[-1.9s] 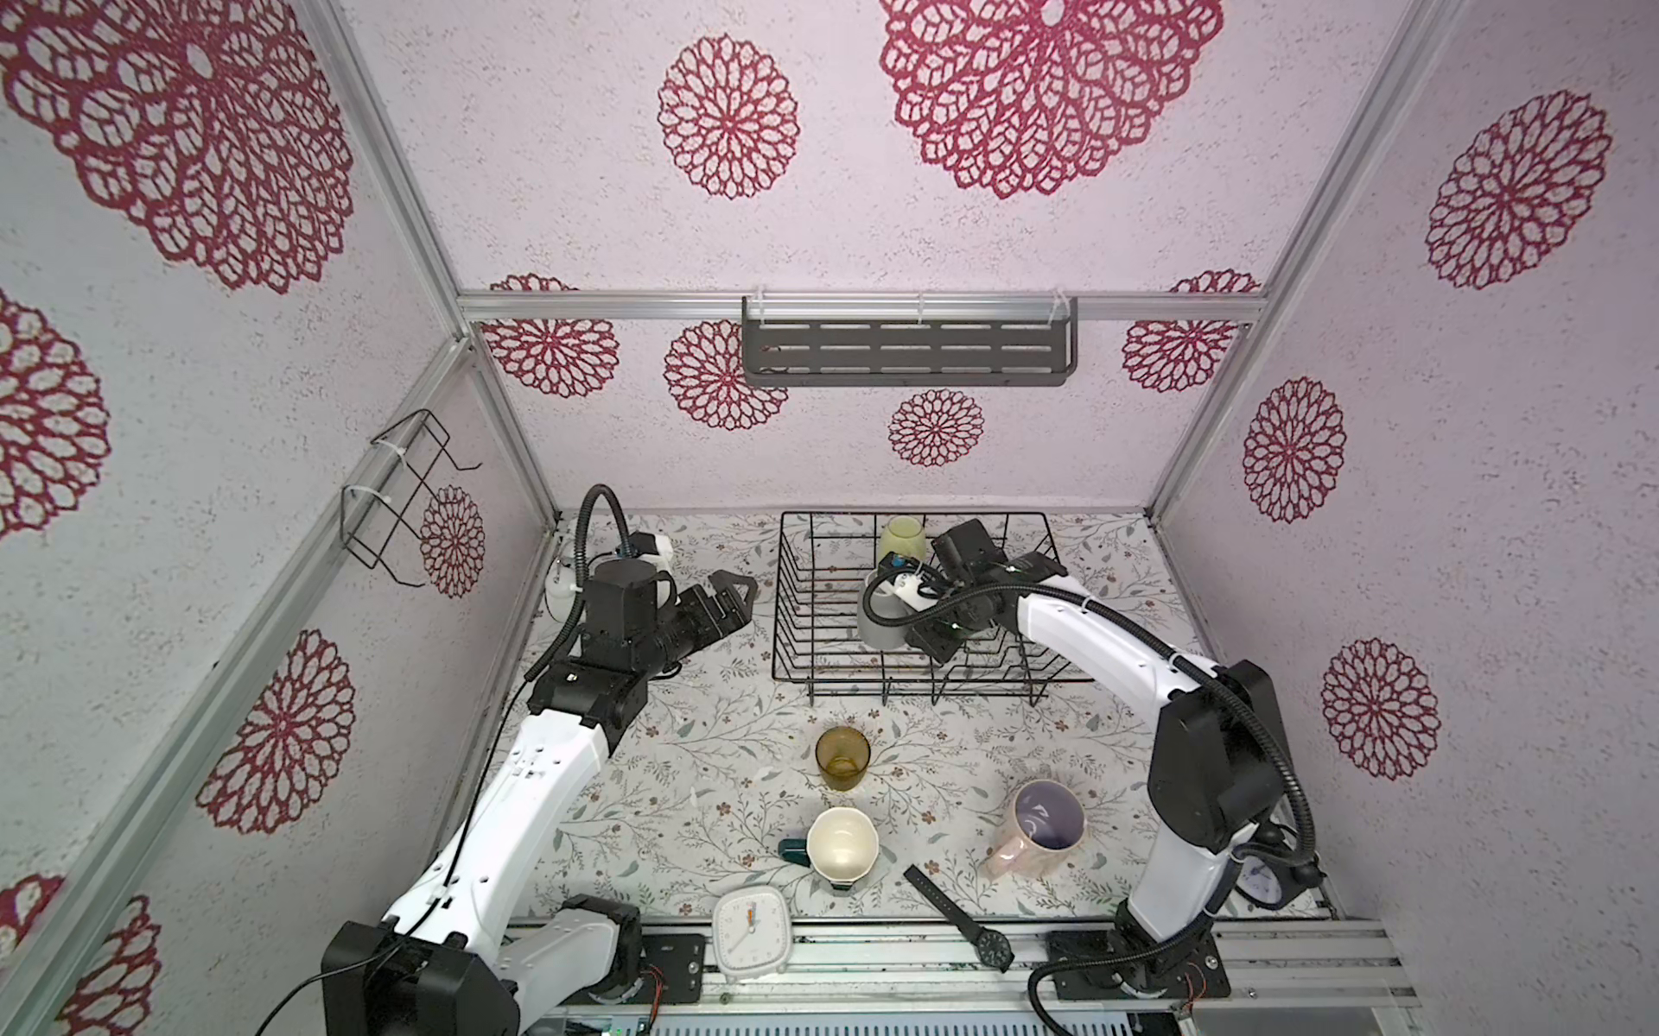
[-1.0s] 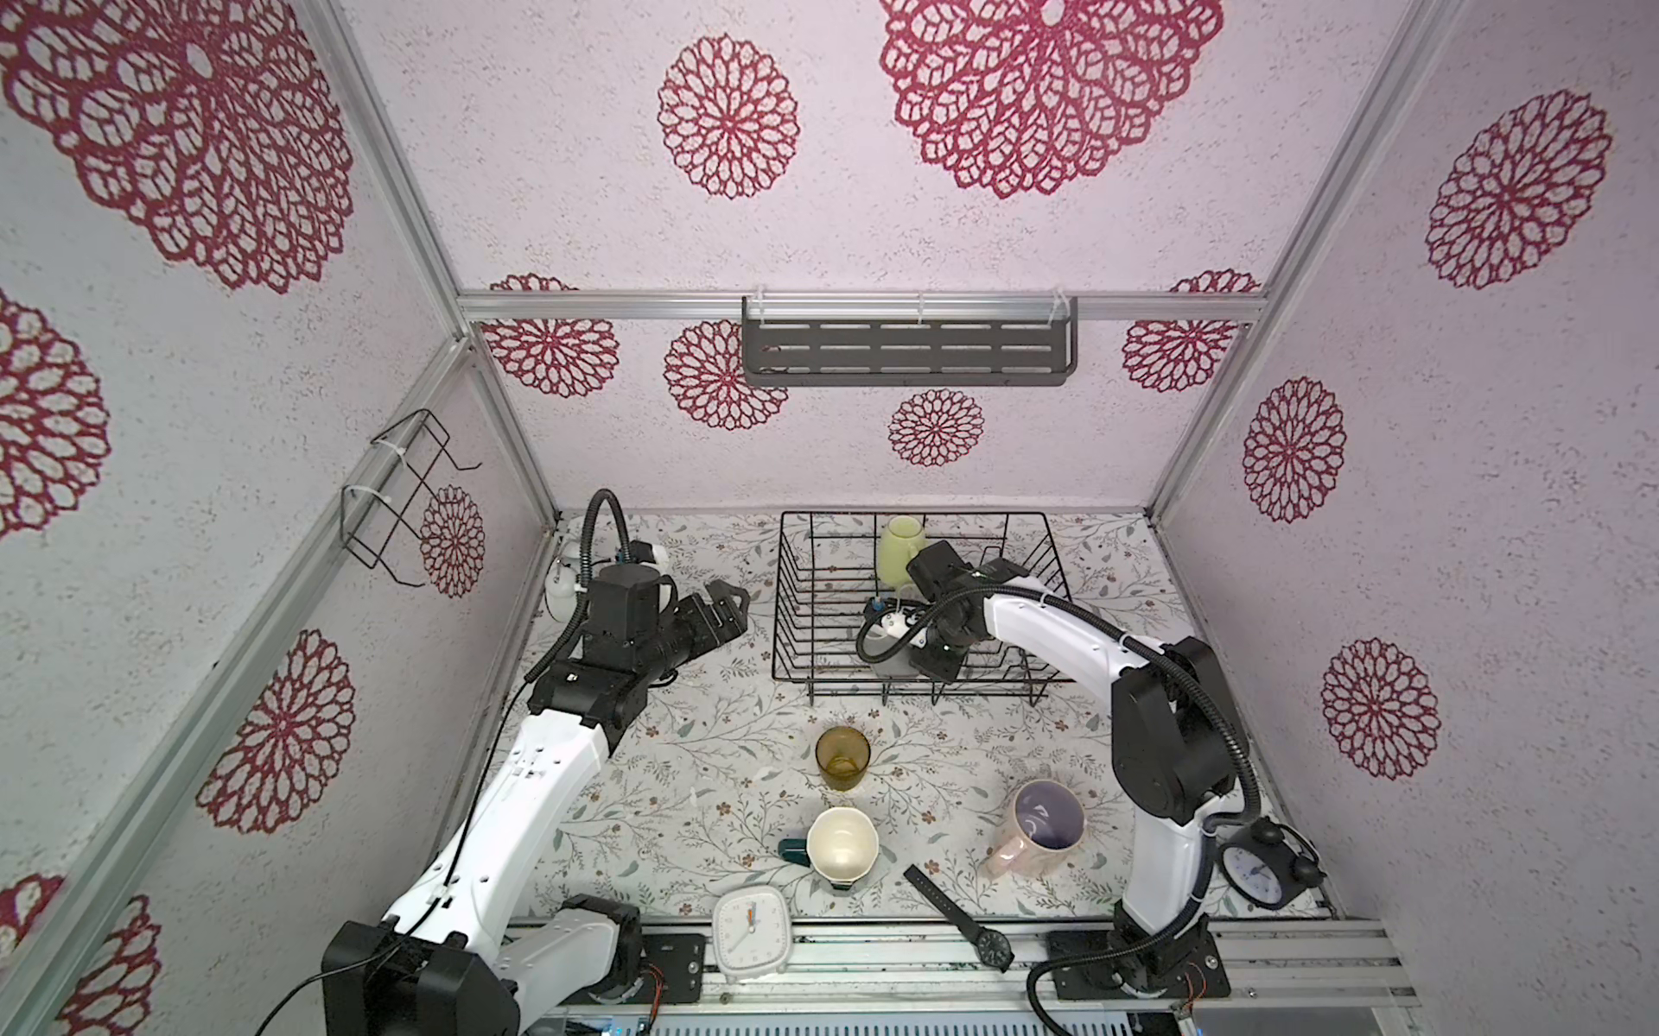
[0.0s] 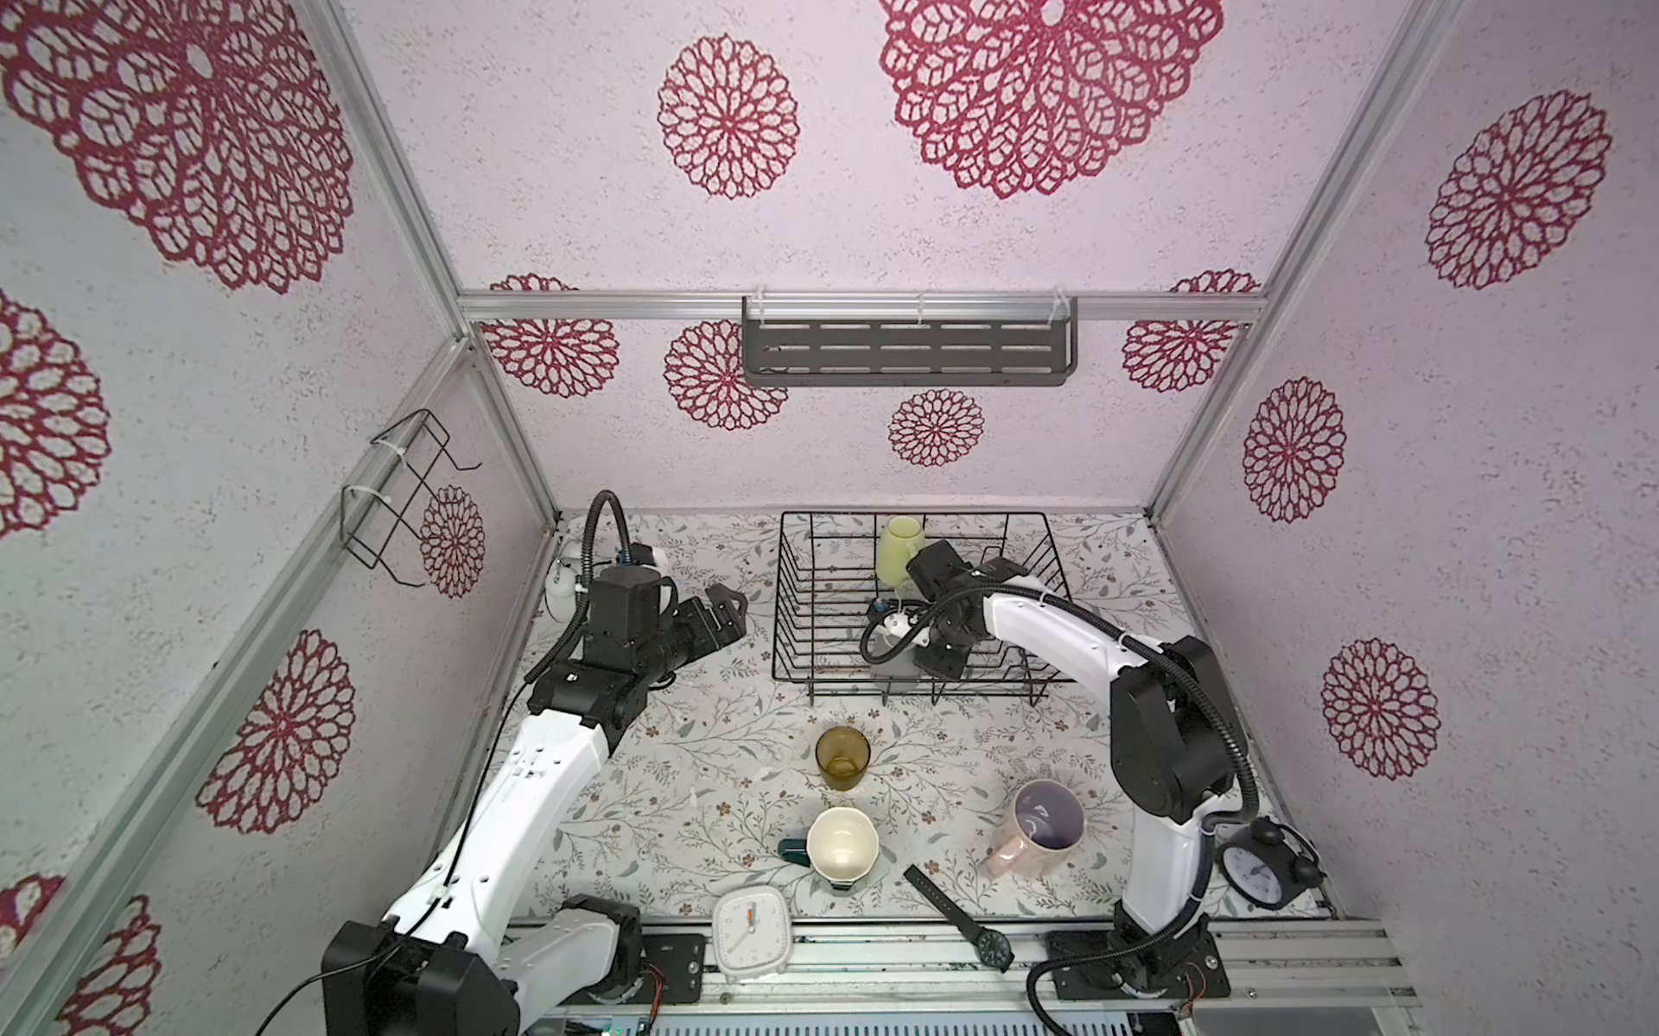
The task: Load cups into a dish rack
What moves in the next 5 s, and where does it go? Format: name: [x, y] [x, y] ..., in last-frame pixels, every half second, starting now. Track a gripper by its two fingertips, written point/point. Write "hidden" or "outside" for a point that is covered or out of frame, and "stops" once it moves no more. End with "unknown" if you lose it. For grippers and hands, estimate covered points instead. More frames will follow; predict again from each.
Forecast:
robot's left gripper: [688, 628]/[744, 600] [687, 630]/[743, 602] [684, 632]/[741, 605] [684, 634]/[741, 606] [683, 634]/[741, 606] [677, 639]/[736, 613] [700, 666]/[757, 654] [759, 741]/[817, 748] [779, 750]/[834, 752] [805, 753]/[840, 755] [814, 751]/[819, 752]
robot's right gripper: [933, 667]/[937, 657] [935, 664]/[939, 656] [944, 659]/[948, 652] [940, 655]/[945, 648] [935, 656]/[946, 641] [938, 637]/[954, 619] [990, 636]/[1060, 621] [1008, 644]/[1078, 644] [1018, 616]/[1088, 625] stops

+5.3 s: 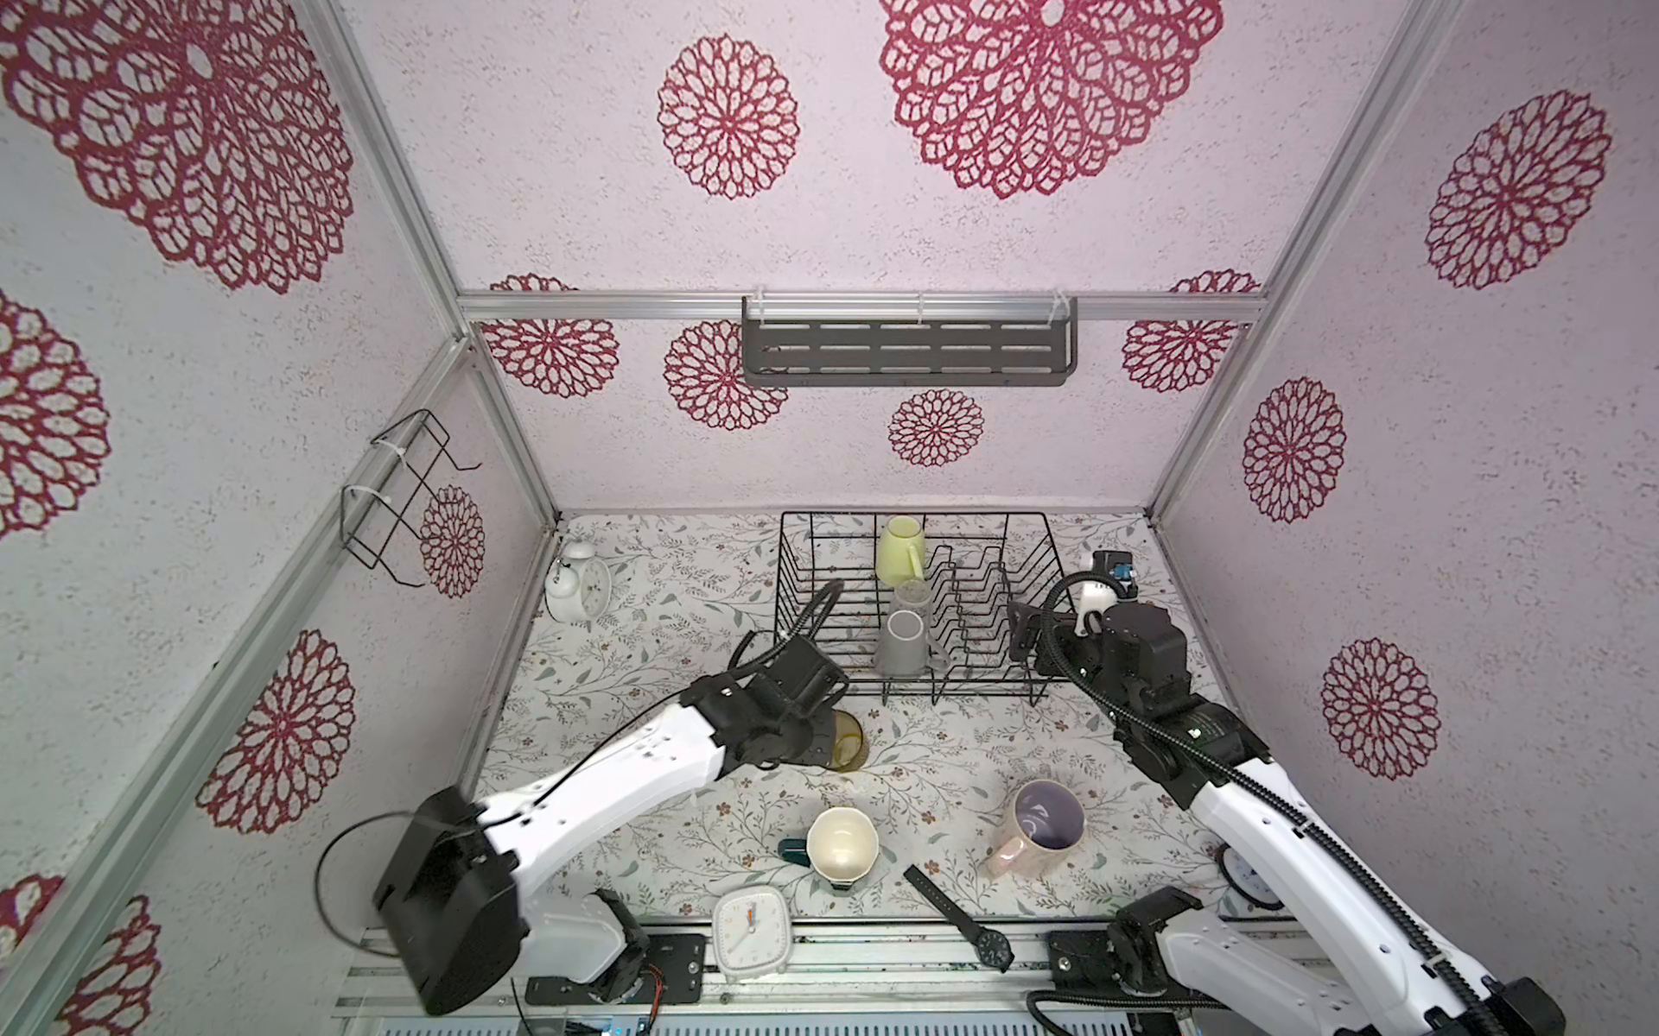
amber glass: [840, 741] [846, 665] [837, 617] [841, 609] [845, 611] [847, 610] [852, 594] [857, 567] [840, 578] hidden hidden
robot's left gripper: [813, 739]/[817, 739] [822, 657]/[826, 658] [799, 603]/[803, 604] [813, 593]/[816, 594] [814, 593]/[818, 595] [790, 588]/[833, 606] [727, 602]/[793, 616] [647, 631]/[716, 618] [604, 667]/[668, 636] stops
robot's right gripper: [1011, 606]/[1080, 611] [964, 616]/[1009, 597] [909, 596]/[917, 633] [875, 575]/[870, 625] [855, 571]/[850, 608] [856, 582]/[852, 618] [868, 553]/[882, 579] [849, 542]/[883, 544] [829, 559]/[862, 549] stops

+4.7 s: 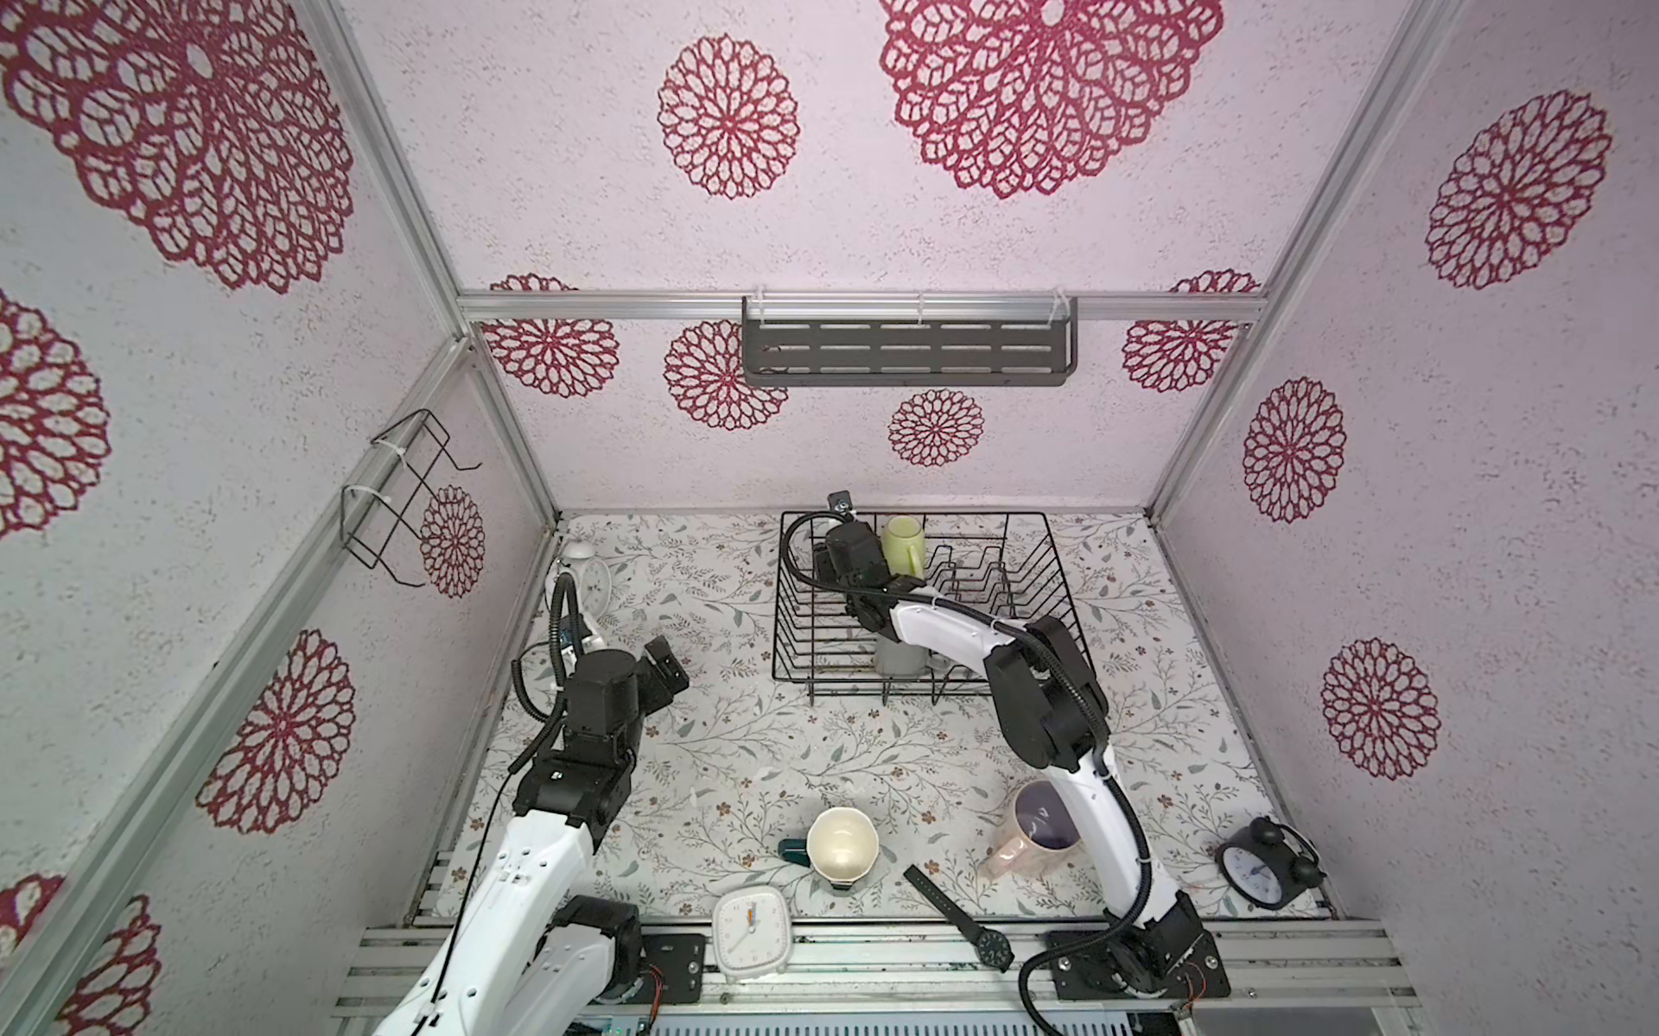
teal mug: [840, 844] [840, 844] [840, 844] [840, 844] [840, 844] [840, 844] [840, 844] [838, 846] [853, 794] [859, 670] [875, 605]
robot's left gripper: [599, 675]/[662, 641] [601, 675]/[663, 641] [604, 675]/[666, 642] [636, 668]/[694, 640] [745, 659]/[798, 655] [788, 776]/[837, 796] [809, 812]/[853, 837] [815, 833]/[826, 841] [831, 796]/[837, 801] [817, 645]/[822, 645] [850, 602]/[852, 601]
robot's right gripper: [824, 543]/[858, 536] [824, 549]/[857, 542] [814, 553]/[862, 545] [825, 523]/[884, 515] [899, 575]/[958, 558] [970, 574]/[1036, 564] [978, 581]/[1045, 570] [988, 583]/[1056, 572] [997, 580]/[1067, 573] [994, 611]/[1057, 596] [920, 677]/[949, 623]

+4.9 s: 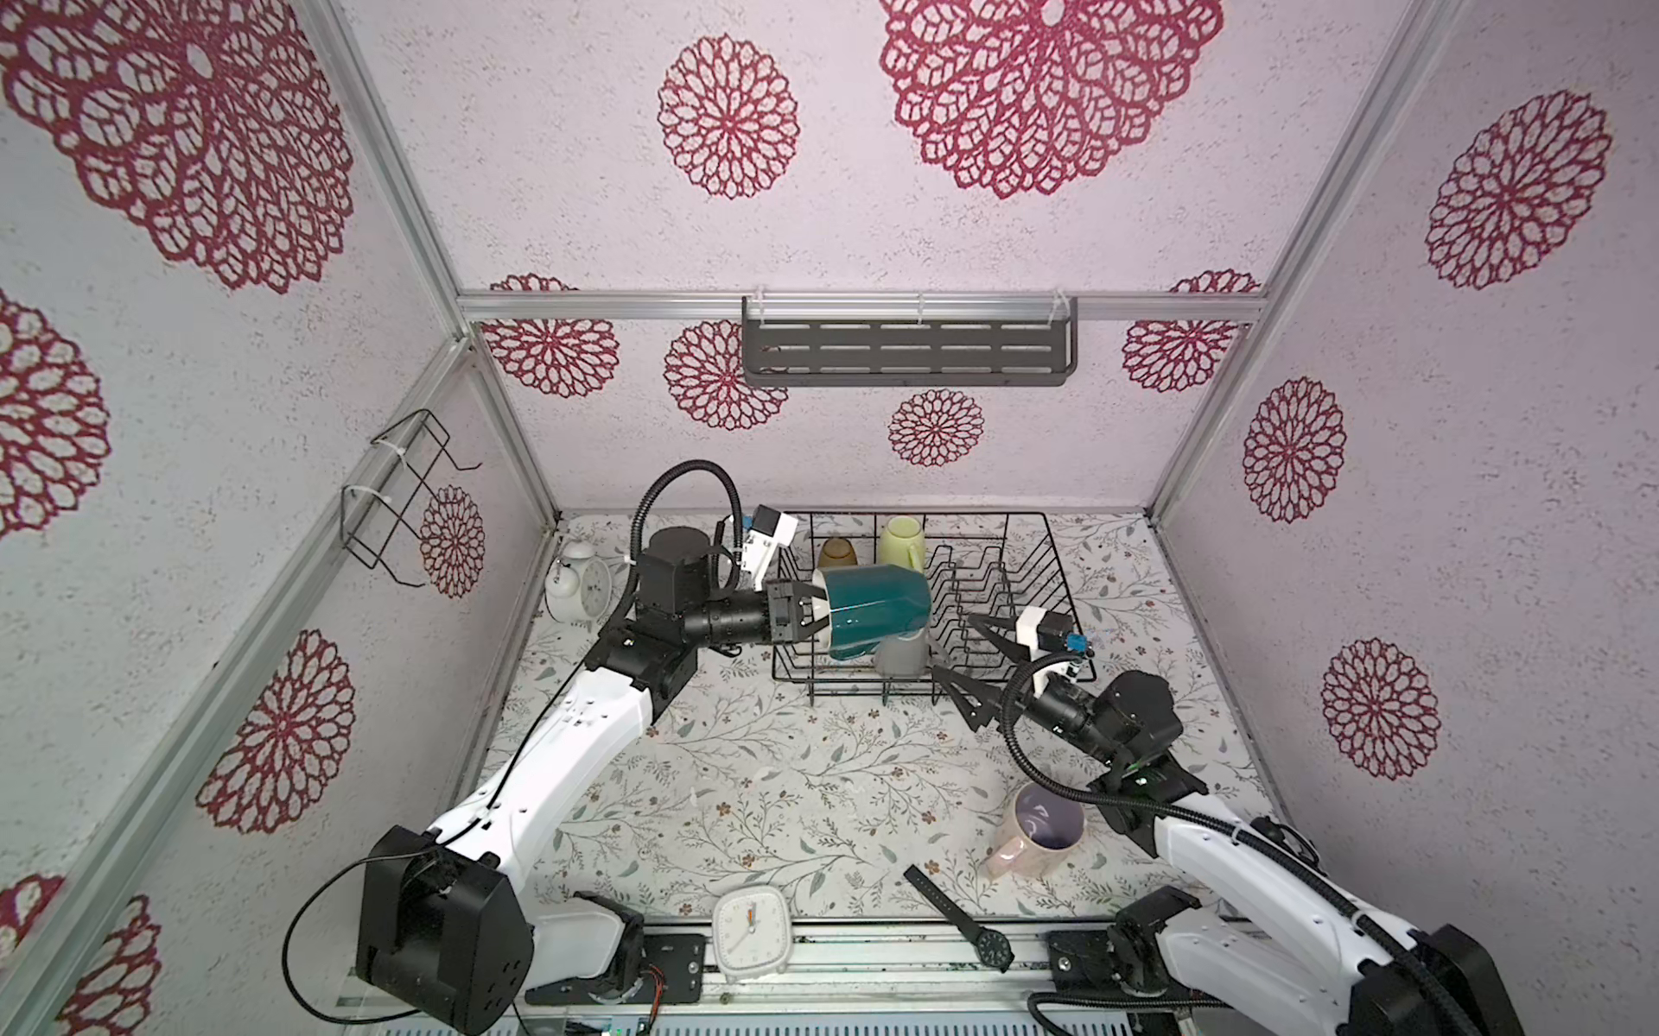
robot's right gripper: [933, 669]/[967, 621] [898, 658]/[909, 612] [856, 649]/[859, 617] [851, 644]/[853, 607] [848, 637]/[849, 609] [844, 637]/[847, 608] [840, 633]/[844, 599] [844, 644]/[847, 602] [846, 635]/[846, 609] [845, 636]/[845, 624] [850, 645]/[850, 634]

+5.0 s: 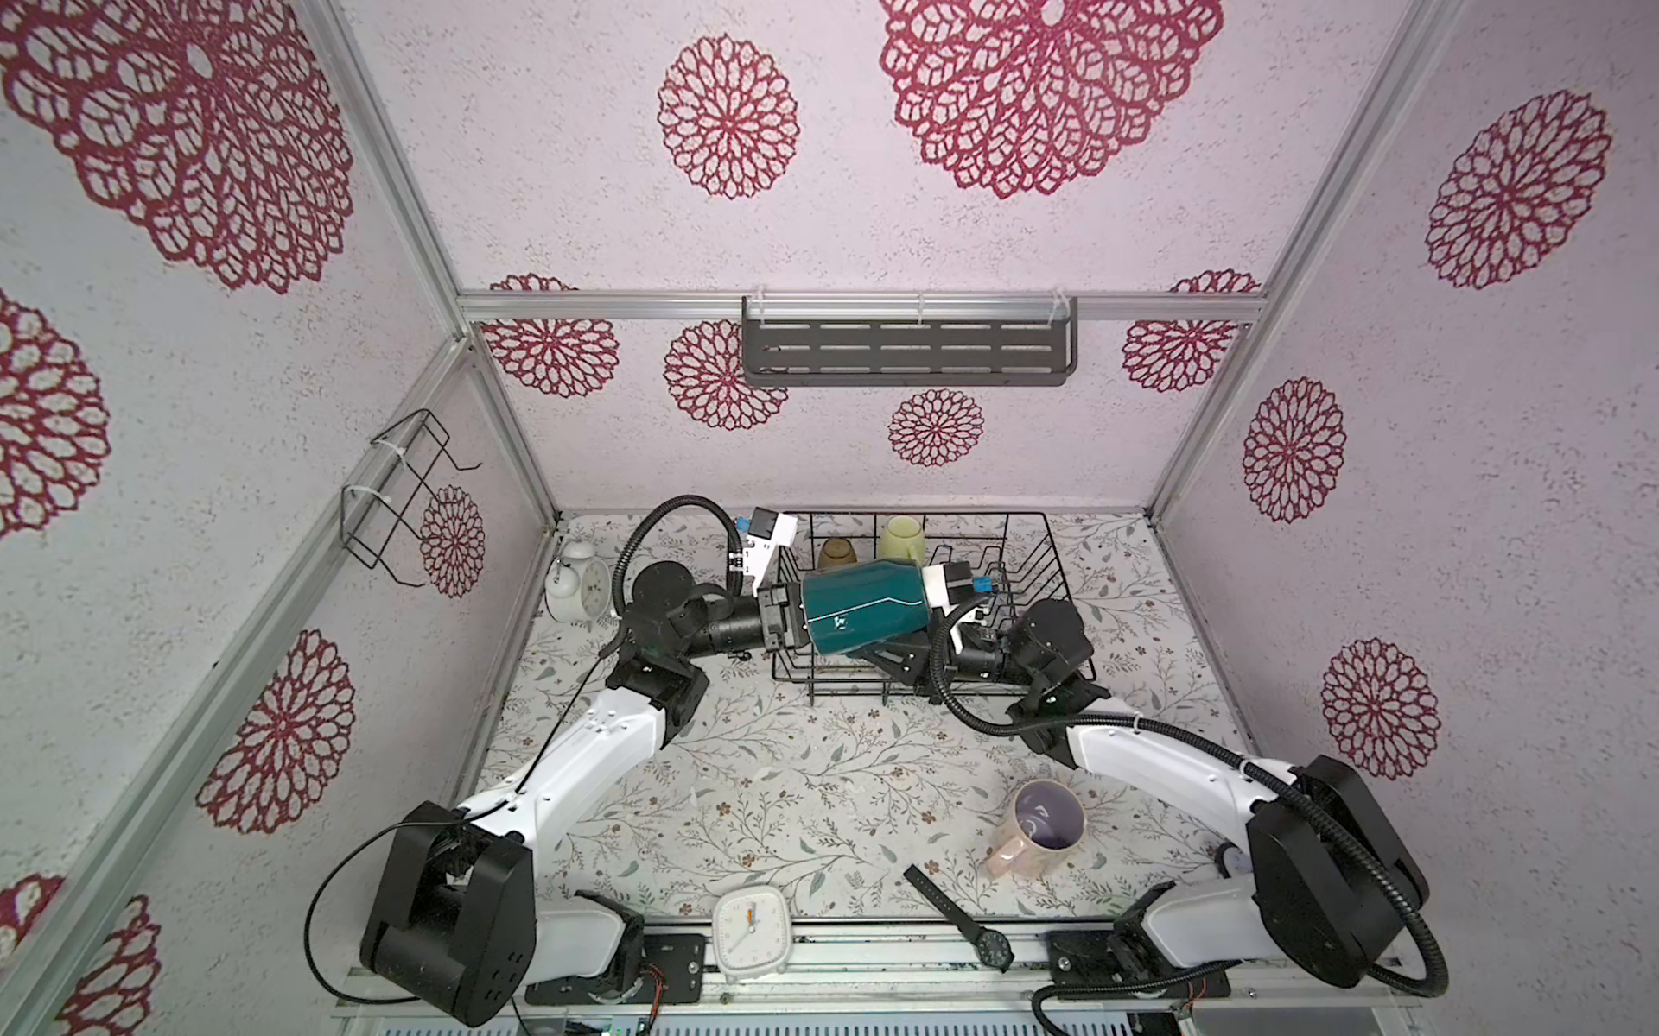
teal mug: [863, 606] [861, 606] [870, 608] [874, 603] [874, 598] [874, 593] [861, 565] [847, 573] [833, 581] [828, 590] [837, 601]
robot's left gripper: [862, 605]/[862, 605] [856, 608]/[856, 608] [869, 618]/[869, 617] [870, 612]/[870, 610] [867, 620]/[867, 614] [835, 612]/[842, 597] [704, 601]/[742, 578] [616, 660]/[676, 625] [610, 668]/[669, 632] stops
robot's right gripper: [850, 645]/[850, 634] [856, 651]/[857, 632] [866, 657]/[867, 615] [872, 641]/[872, 625] [868, 644]/[867, 636] [871, 629]/[873, 622] [875, 600]/[881, 595] [851, 620]/[859, 615] [842, 602]/[850, 597] [847, 614]/[854, 607] [866, 614]/[871, 607]

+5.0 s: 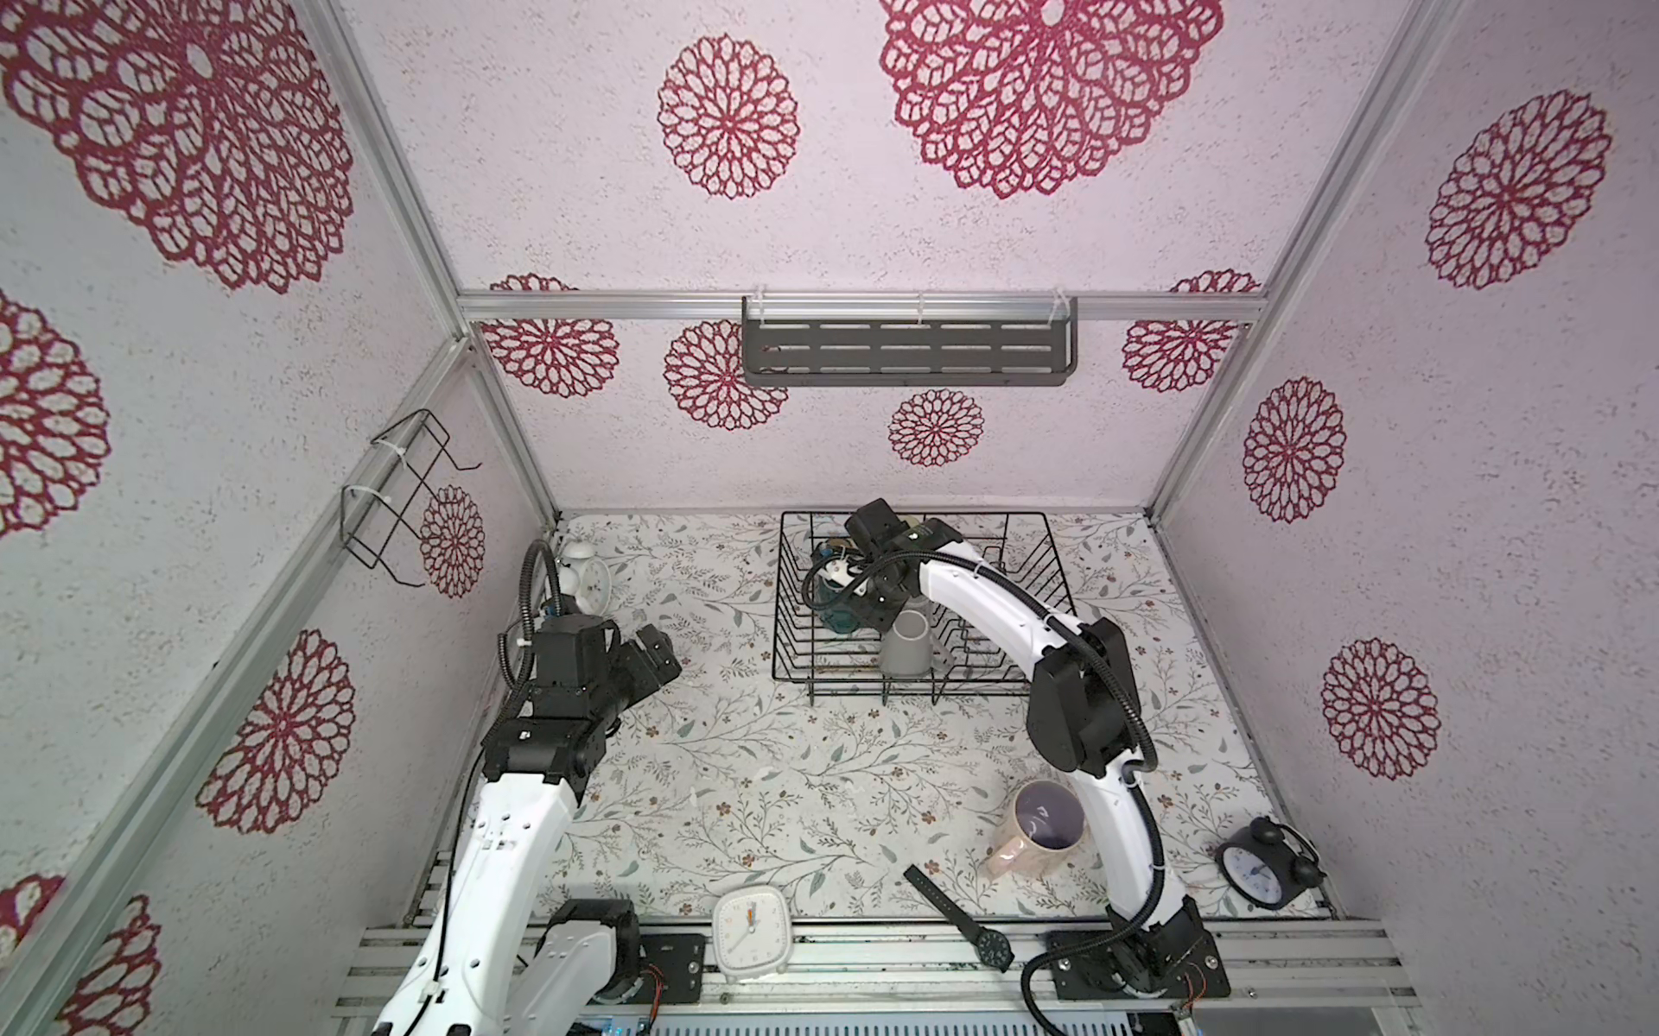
pink mug: [1040, 826] [1040, 826] [1040, 826] [1040, 826] [1040, 826] [1040, 826] [1027, 807] [959, 787] [935, 771] [921, 761] [912, 772]
robot's left gripper: [606, 676]/[666, 640] [608, 678]/[668, 642] [612, 677]/[671, 642] [609, 665]/[669, 631] [664, 651]/[730, 637] [670, 648]/[740, 638] [667, 645]/[737, 635] [680, 654]/[747, 650] [764, 682]/[814, 717] [770, 688]/[821, 722] [785, 705]/[836, 738]
robot's right gripper: [866, 614]/[871, 607] [863, 613]/[870, 601] [859, 604]/[868, 589] [882, 583]/[913, 554] [1013, 630]/[1081, 638] [1051, 760]/[1122, 794] [1064, 817]/[1080, 823] [995, 794]/[1001, 796] [963, 763]/[967, 765] [955, 762]/[961, 762] [928, 756]/[955, 755]

